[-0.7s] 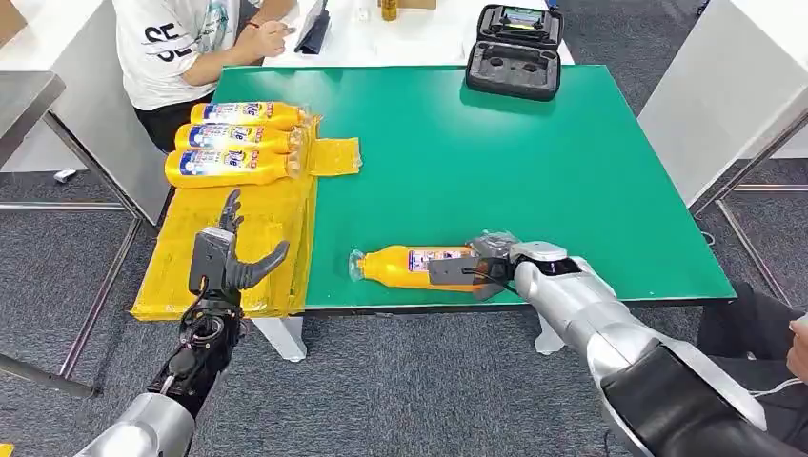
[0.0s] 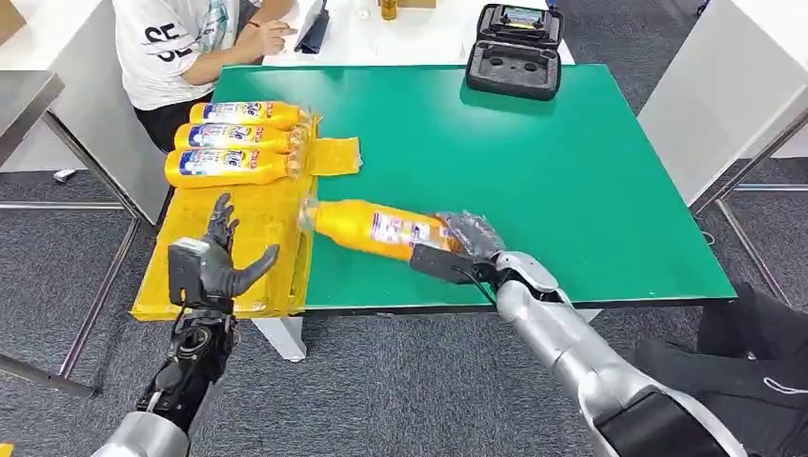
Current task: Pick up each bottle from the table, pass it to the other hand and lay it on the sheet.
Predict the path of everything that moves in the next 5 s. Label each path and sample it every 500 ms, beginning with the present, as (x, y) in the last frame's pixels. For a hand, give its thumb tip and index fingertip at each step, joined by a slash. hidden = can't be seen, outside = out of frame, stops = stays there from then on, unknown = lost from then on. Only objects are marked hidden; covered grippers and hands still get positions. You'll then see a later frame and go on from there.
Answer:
orange drink bottle: (384, 231) (363, 234) (342, 238) (321, 241) (319, 243) (317, 245) (311, 249) (301, 257) (294, 259) stops
left robot hand: (275, 247)/(227, 194) (284, 255)/(244, 205) (294, 262)/(260, 215) (303, 269)/(276, 225) (311, 275)/(286, 229) (319, 281)/(295, 233) (325, 285)/(305, 230) (328, 289)/(316, 216) (326, 287)/(319, 213) (321, 285)/(316, 226) (320, 285)/(313, 234)
right robot hand: (429, 271)/(437, 216) (406, 279)/(417, 221) (382, 287)/(397, 226) (359, 294)/(377, 231) (356, 299)/(376, 237) (354, 303)/(374, 243) (350, 309)/(369, 249) (345, 319)/(361, 255) (340, 322)/(356, 258) stops

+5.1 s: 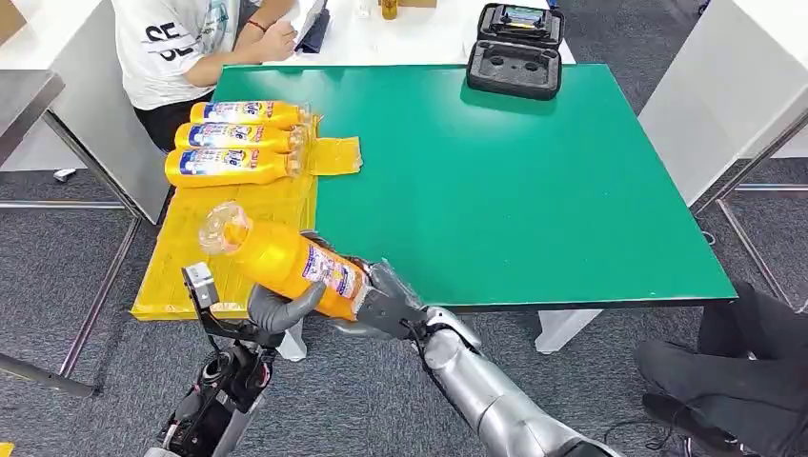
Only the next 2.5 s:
orange drink bottle: (289, 263) (285, 259) (270, 245) (263, 233) (256, 221) (249, 208)
left robot hand: (321, 285)/(313, 234) (318, 279)/(309, 227) (304, 263)/(288, 213) (285, 239)/(275, 216) (266, 215)/(263, 219) (247, 191)/(250, 222)
right robot hand: (336, 326)/(351, 259) (337, 307)/(348, 228) (372, 279)/(361, 213) (369, 286)/(371, 210) (366, 293)/(380, 206) (362, 300)/(390, 202)

